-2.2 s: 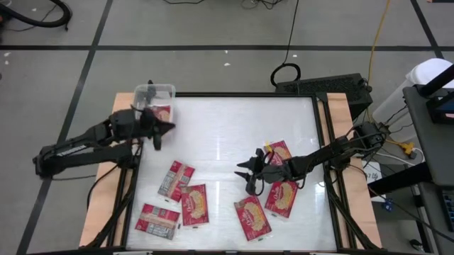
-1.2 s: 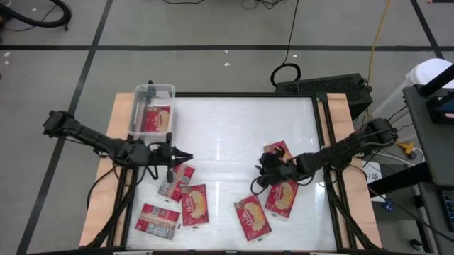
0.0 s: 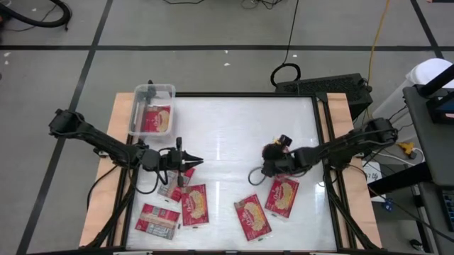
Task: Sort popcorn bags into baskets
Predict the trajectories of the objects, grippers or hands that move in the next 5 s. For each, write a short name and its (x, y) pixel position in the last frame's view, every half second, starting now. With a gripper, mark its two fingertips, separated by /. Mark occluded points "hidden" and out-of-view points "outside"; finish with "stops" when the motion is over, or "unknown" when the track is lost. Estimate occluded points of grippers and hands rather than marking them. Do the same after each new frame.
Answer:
red popcorn bag: (281, 159) (281, 159) (283, 159) (275, 156) (260, 149) (247, 144) (244, 143) (244, 144) (244, 150) (243, 155) (233, 162)
robot's left gripper: (203, 160)/(204, 162) (204, 157)/(204, 159) (204, 157)/(204, 158) (204, 156)/(204, 157) (205, 147)/(205, 149) (209, 144)/(211, 150) (228, 138)/(233, 148) (240, 140)/(243, 146) (241, 146)/(242, 148) (237, 153)/(238, 154) (228, 158)/(228, 160)
robot's right gripper: (263, 154)/(268, 144) (260, 149)/(263, 139) (264, 151)/(266, 141) (266, 147)/(266, 147) (246, 141)/(246, 141) (236, 131)/(236, 131) (236, 132)/(236, 132) (236, 135)/(236, 135) (235, 137)/(236, 136) (247, 148)/(249, 142) (246, 171)/(247, 163)

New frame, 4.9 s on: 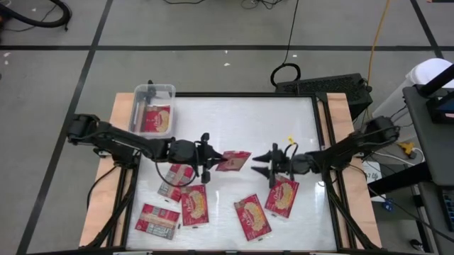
red popcorn bag: (233, 161) (233, 165) (234, 166) (235, 166) (233, 167) (219, 157) (186, 123) (164, 108) (157, 103) (160, 111) (160, 113)
robot's left gripper: (227, 158)/(227, 159) (227, 161)/(227, 163) (223, 161)/(223, 167) (231, 164)/(230, 174) (232, 167)/(232, 168) (216, 154)/(216, 155) (181, 117)/(181, 118) (162, 104)/(163, 105) (154, 104)/(156, 105) (159, 111)/(160, 112) (158, 112)/(160, 113)
robot's right gripper: (250, 167)/(252, 160) (233, 171)/(234, 164) (234, 168)/(234, 167) (234, 169)/(234, 168) (234, 169)/(234, 167) (235, 173)/(237, 166) (237, 179)/(238, 172) stops

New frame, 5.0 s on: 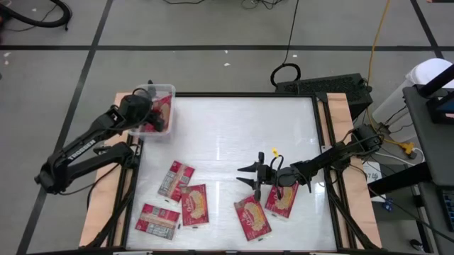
red popcorn bag: (194, 205) (194, 205) (194, 205) (194, 205) (194, 205) (194, 205) (194, 205) (194, 205) (194, 205) (196, 203) (204, 192)
robot's left gripper: (158, 112)/(160, 113) (152, 106)/(160, 110) (155, 102)/(164, 107) (178, 124)/(181, 129) (185, 150)/(185, 158) (184, 167)/(184, 176) (186, 178)/(186, 186) (181, 199)/(180, 207) (185, 202)/(185, 210) (189, 201)/(189, 208) (191, 197)/(191, 205)
robot's right gripper: (236, 177)/(237, 170) (236, 177)/(237, 170) (236, 176)/(237, 169) (228, 180)/(229, 173) (225, 189)/(227, 182) (216, 189)/(218, 184) (206, 192)/(208, 187) (206, 191)/(208, 186) (205, 194)/(207, 189) (201, 194)/(202, 189) (201, 193)/(201, 193)

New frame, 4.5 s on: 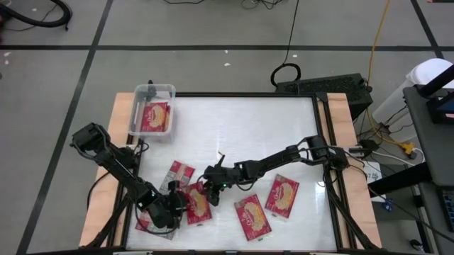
red popcorn bag: (196, 203) (204, 192) (211, 181) (216, 173) (217, 175) (217, 176) (202, 154) (184, 126) (167, 104) (157, 95) (156, 104)
robot's left gripper: (189, 201)/(189, 208) (191, 197)/(191, 205) (187, 174)/(189, 183) (194, 165)/(197, 180) (207, 170)/(207, 183) (210, 172)/(209, 176) (206, 168)/(206, 170) (181, 129)/(181, 130) (161, 100)/(162, 101) (153, 97)/(154, 97) (154, 107)/(156, 108)
robot's right gripper: (201, 194)/(202, 189) (201, 193)/(201, 193) (211, 175)/(212, 174) (223, 170)/(223, 169) (227, 172)/(227, 172) (227, 171)/(227, 171) (229, 167)/(230, 162) (233, 165)/(236, 155) (234, 162)/(236, 153) (238, 159)/(241, 150) (240, 159)/(243, 151)

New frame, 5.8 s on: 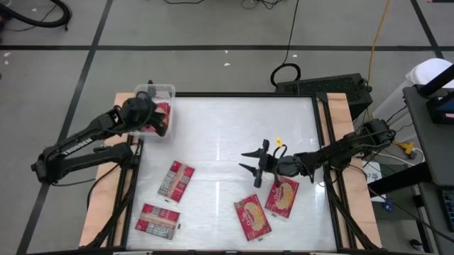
red popcorn bag: (176, 181) (176, 181) (176, 181) (176, 181) (176, 180) (179, 175) (188, 171) (192, 160) (196, 149) (200, 143) (205, 139)
robot's left gripper: (165, 115)/(166, 116) (177, 138)/(178, 140) (177, 174)/(176, 178) (174, 189)/(173, 202) (175, 189)/(174, 202) (176, 187)/(176, 188) (185, 177)/(185, 177) (188, 166)/(188, 166) (188, 149)/(188, 149) (195, 142)/(195, 142) (195, 140)/(195, 140)
robot's right gripper: (239, 163)/(241, 154) (232, 167)/(234, 158) (232, 171)/(233, 163) (232, 171)/(233, 163) (232, 171)/(233, 163) (231, 170)/(233, 162) (228, 171)/(229, 163) (210, 169)/(214, 158) (213, 161)/(219, 150) (208, 165)/(210, 155) (206, 153)/(208, 143)

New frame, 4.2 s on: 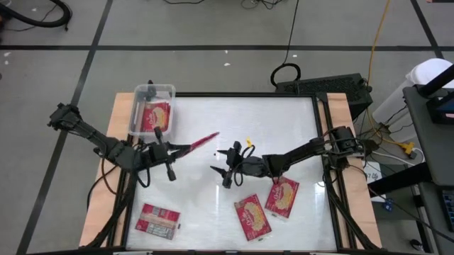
red popcorn bag: (197, 145) (202, 141) (207, 139) (209, 142) (213, 144) (220, 146) (228, 151) (235, 156) stops
robot's left gripper: (191, 145)/(191, 145) (196, 140)/(196, 140) (194, 137)/(194, 137) (197, 139)/(197, 139) (199, 142)/(200, 142) (194, 134)/(195, 140) (202, 133)/(204, 144) (220, 142)/(221, 153) (227, 146)/(228, 157) (231, 152)/(231, 161) (231, 155)/(231, 156)
robot's right gripper: (210, 165)/(214, 154) (206, 162)/(208, 151) (205, 152)/(208, 142) (206, 152)/(207, 141) (207, 147)/(207, 146) (217, 150)/(217, 150) (231, 157)/(231, 157) (239, 161)/(239, 161) (242, 165)/(242, 164) stops

